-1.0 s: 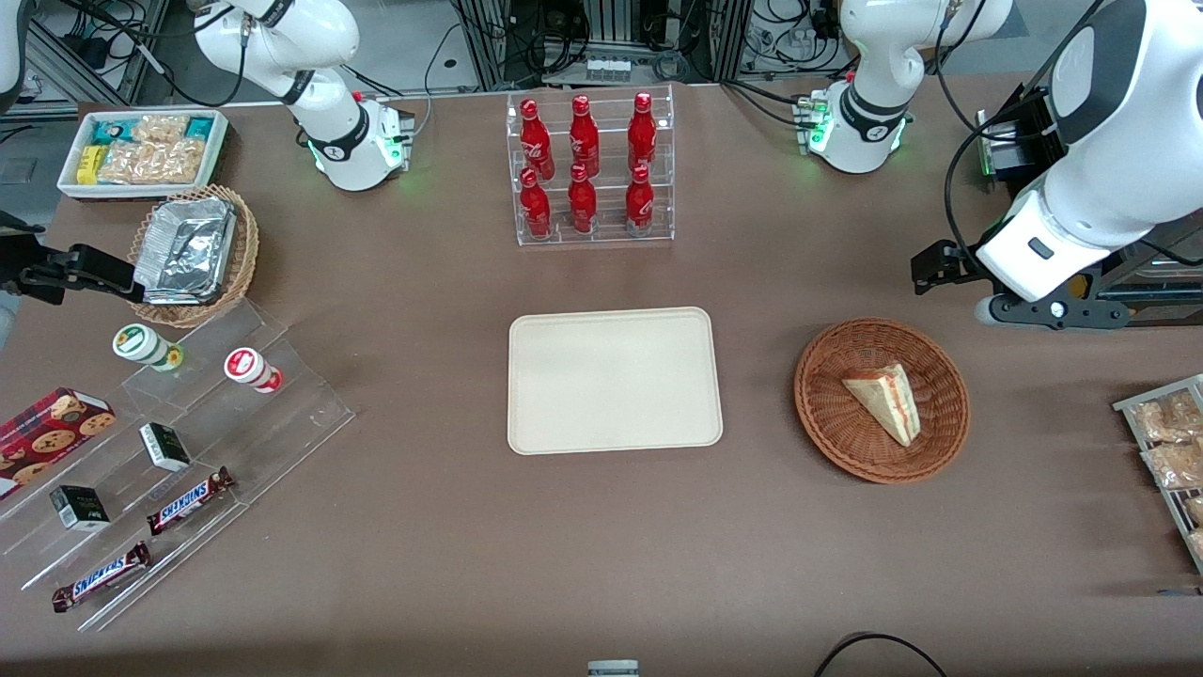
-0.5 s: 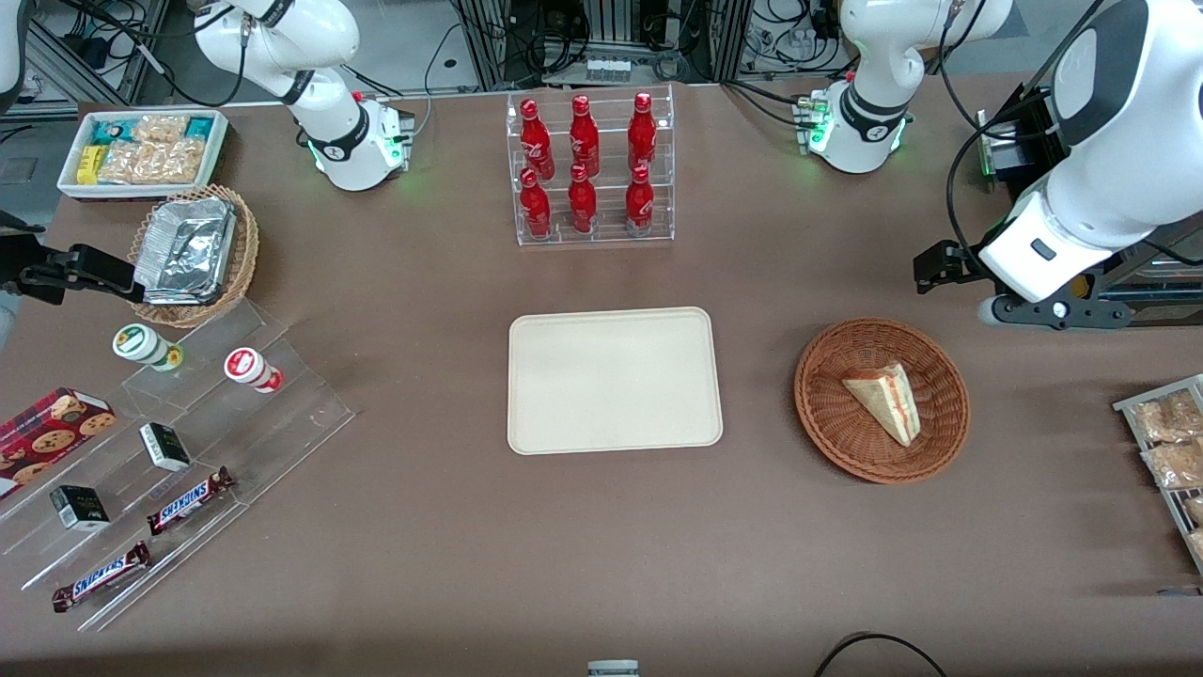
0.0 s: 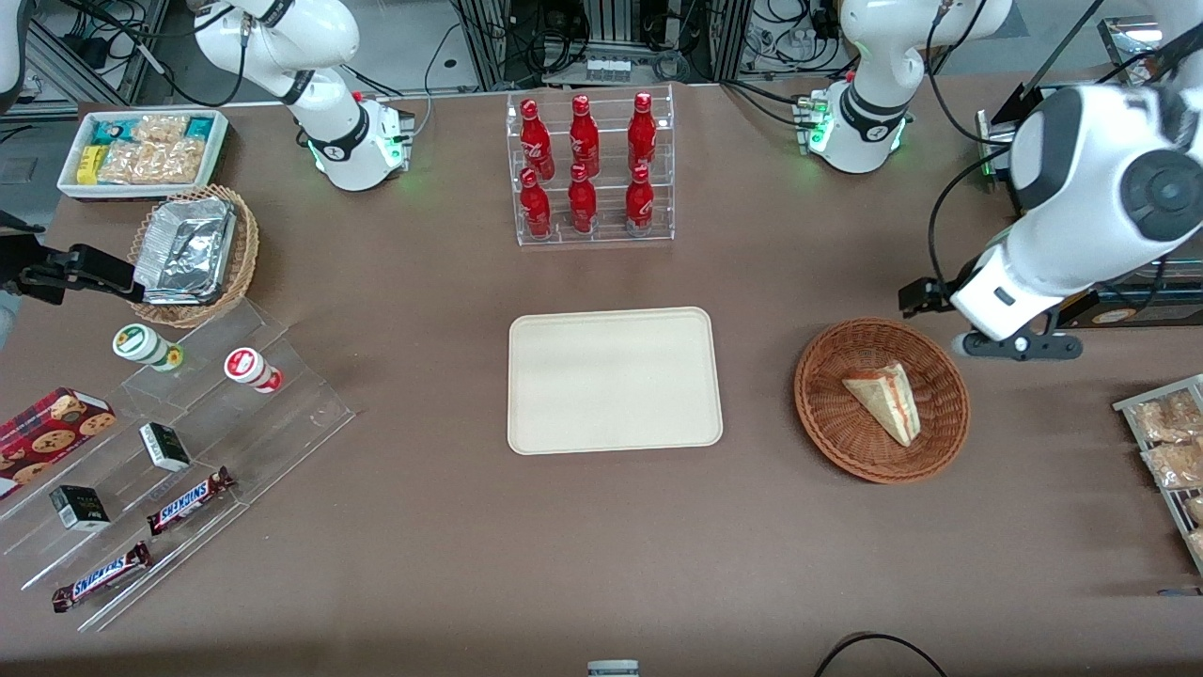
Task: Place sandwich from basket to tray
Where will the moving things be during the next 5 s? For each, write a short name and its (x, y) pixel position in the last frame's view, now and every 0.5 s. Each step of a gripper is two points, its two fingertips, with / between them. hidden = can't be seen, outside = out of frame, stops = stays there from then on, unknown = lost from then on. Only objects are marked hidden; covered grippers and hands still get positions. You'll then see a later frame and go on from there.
triangular sandwich: (887, 401) (887, 401) (887, 401) (887, 401) (887, 401) (889, 401) (895, 402) (830, 387) (724, 379) (652, 382) (635, 387)
gripper: (909, 312)/(973, 314) (884, 343)/(941, 344) (887, 362)/(939, 352) (888, 389)/(922, 355) (878, 394)/(909, 357) (870, 396)/(897, 364) (887, 388)/(897, 377) (828, 366)/(835, 362) (713, 347)/(721, 345) (648, 349)/(657, 347) (626, 359)/(634, 357)

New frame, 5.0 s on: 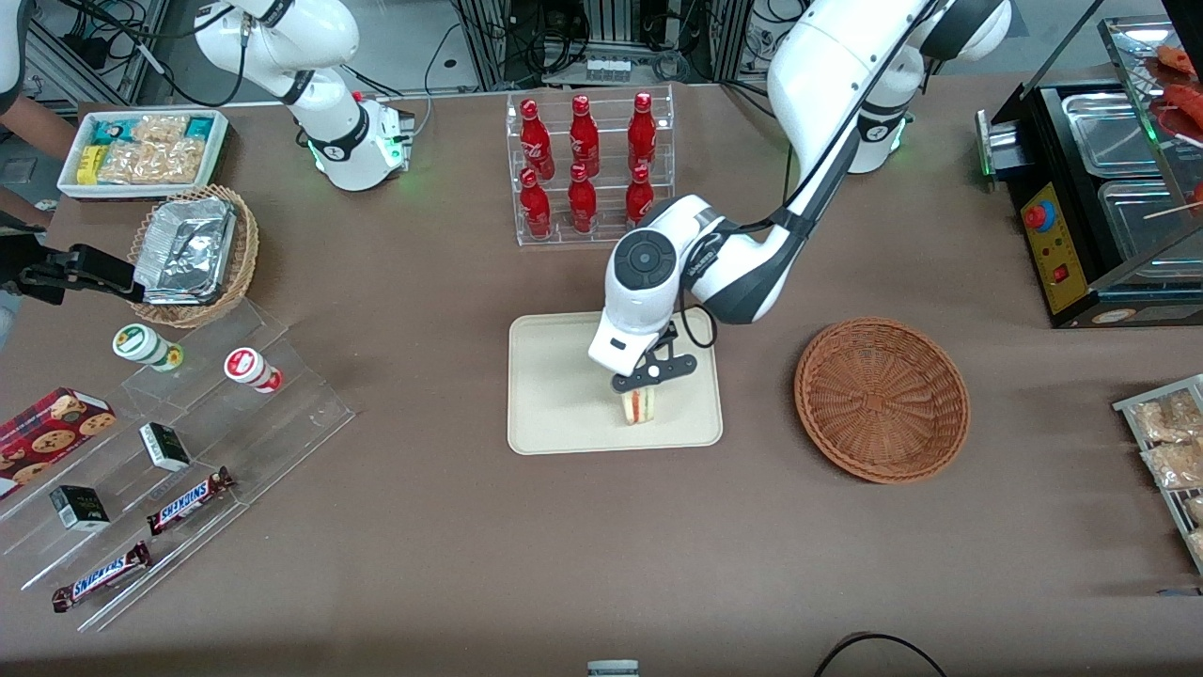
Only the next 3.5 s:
gripper: (629, 359)/(637, 357) (608, 360)/(616, 357) (608, 364)/(616, 362) (598, 368)/(633, 354) (589, 358)/(642, 337) (667, 375)/(725, 349) (785, 365)/(849, 348) (895, 332)/(965, 332)

